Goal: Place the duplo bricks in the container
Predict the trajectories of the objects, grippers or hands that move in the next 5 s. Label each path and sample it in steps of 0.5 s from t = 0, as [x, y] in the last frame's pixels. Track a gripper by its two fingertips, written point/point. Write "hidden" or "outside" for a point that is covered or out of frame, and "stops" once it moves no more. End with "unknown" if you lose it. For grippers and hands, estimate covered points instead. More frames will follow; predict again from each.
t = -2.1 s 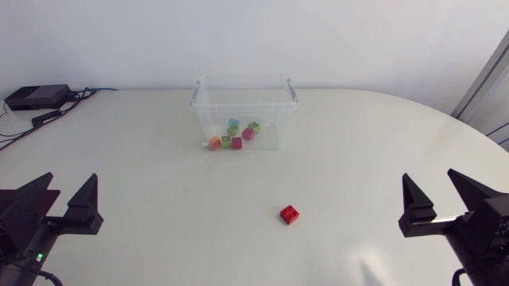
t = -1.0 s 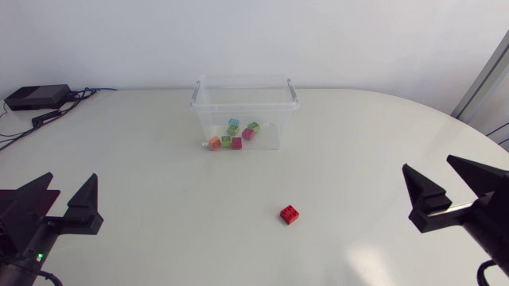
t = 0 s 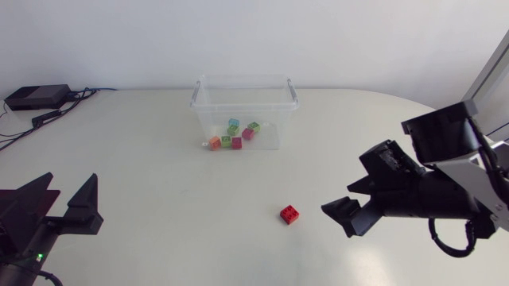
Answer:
red duplo brick: [289, 214] [289, 214] [289, 214] hidden hidden hidden hidden hidden [289, 214] [290, 170] [291, 125]
robot's right gripper: [320, 215]/[347, 193] [307, 217]/[331, 195] [291, 215]/[314, 195] [284, 219]/[307, 199] [280, 224]/[302, 205] [279, 225]/[301, 206] [280, 225]/[301, 208] [284, 222]/[297, 212] [286, 220]/[294, 214] [288, 197]/[297, 191] [301, 141]/[311, 137]

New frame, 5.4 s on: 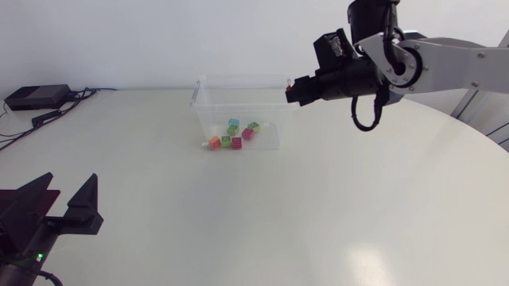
red duplo brick: [292, 90] [259, 78] [254, 135] stops
robot's right gripper: [288, 97]/[298, 94] [257, 85]/[267, 83] [255, 89]/[281, 82] [322, 55]/[360, 47] [381, 89]/[428, 78] [400, 138]/[449, 129] [397, 173]/[442, 170] [396, 179]/[440, 178] stops

